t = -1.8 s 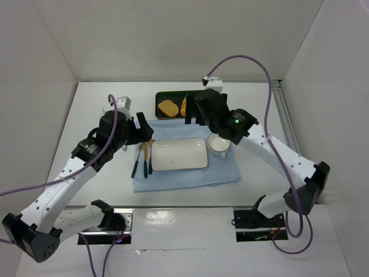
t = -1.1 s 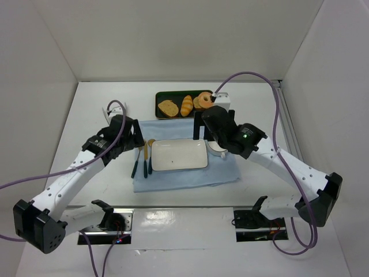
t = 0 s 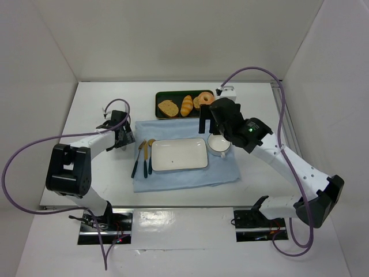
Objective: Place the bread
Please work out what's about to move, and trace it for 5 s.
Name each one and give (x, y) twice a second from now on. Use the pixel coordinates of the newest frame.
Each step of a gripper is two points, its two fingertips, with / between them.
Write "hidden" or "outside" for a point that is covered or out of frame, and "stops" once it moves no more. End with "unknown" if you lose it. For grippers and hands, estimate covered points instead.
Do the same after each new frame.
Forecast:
metal tongs: (119, 125) (119, 125) (119, 125) (120, 123) (120, 124) (122, 123) (142, 109) (165, 103) (173, 109) (176, 112) (177, 114)
robot's left gripper: (113, 147)/(128, 142) (115, 143)/(130, 137) (116, 134)/(130, 129) (117, 134)/(131, 130) (117, 135)/(130, 130) (119, 135)/(129, 132) (130, 109)/(140, 105) (159, 108)/(170, 107) (164, 113)/(174, 114) (170, 118)/(180, 121) (169, 117)/(179, 121)
robot's right gripper: (201, 123)/(224, 123) (204, 122)/(227, 122) (205, 122)/(227, 122) (204, 121)/(226, 121) (204, 121)/(226, 122) (204, 121)/(226, 122) (201, 119)/(222, 120) (206, 124)/(227, 126) (213, 122)/(234, 126) (216, 120)/(236, 125) (219, 119)/(239, 124)

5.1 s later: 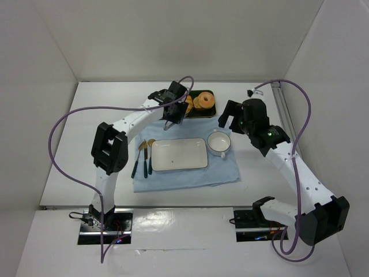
striped bread roll: (187, 106) (187, 105) (187, 105) (178, 85) (182, 111) (178, 136) (178, 156) stops
metal tongs: (178, 115) (178, 115) (177, 115) (167, 100) (165, 125) (160, 150) (160, 168) (160, 168) (160, 165) (142, 147) (123, 138)
robot's left gripper: (169, 119)/(179, 123) (172, 119)/(178, 122) (171, 119)/(177, 122) (162, 103)/(169, 105) (159, 128)/(166, 129) (153, 153)/(160, 155) (153, 171)/(160, 173) (153, 172)/(160, 175) (152, 166)/(162, 170) (136, 153)/(148, 154) (111, 148)/(123, 145)
robot's right gripper: (220, 119)/(239, 124) (221, 118)/(240, 124) (220, 118)/(240, 124) (217, 118)/(237, 124) (213, 104)/(233, 110) (210, 95)/(229, 100) (210, 94)/(229, 99) (212, 94)/(231, 99) (211, 94)/(230, 99) (210, 97)/(229, 102) (209, 103)/(227, 108)

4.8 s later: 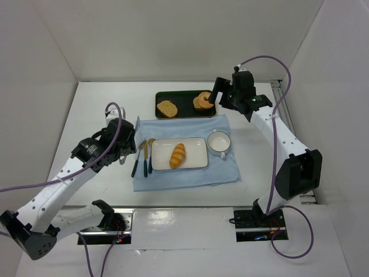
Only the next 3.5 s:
metal tongs: (126, 139) (118, 137) (115, 138) (118, 136) (120, 129) stops
robot's left gripper: (121, 146)/(133, 144) (107, 146)/(118, 142) (112, 147)/(122, 144) (115, 146)/(124, 143) (116, 138)/(127, 135) (113, 137)/(128, 133) (112, 129)/(127, 124) (121, 116)/(137, 112)
robot's right gripper: (209, 99)/(227, 104) (210, 103)/(228, 108) (212, 103)/(230, 109) (214, 105)/(232, 111) stops

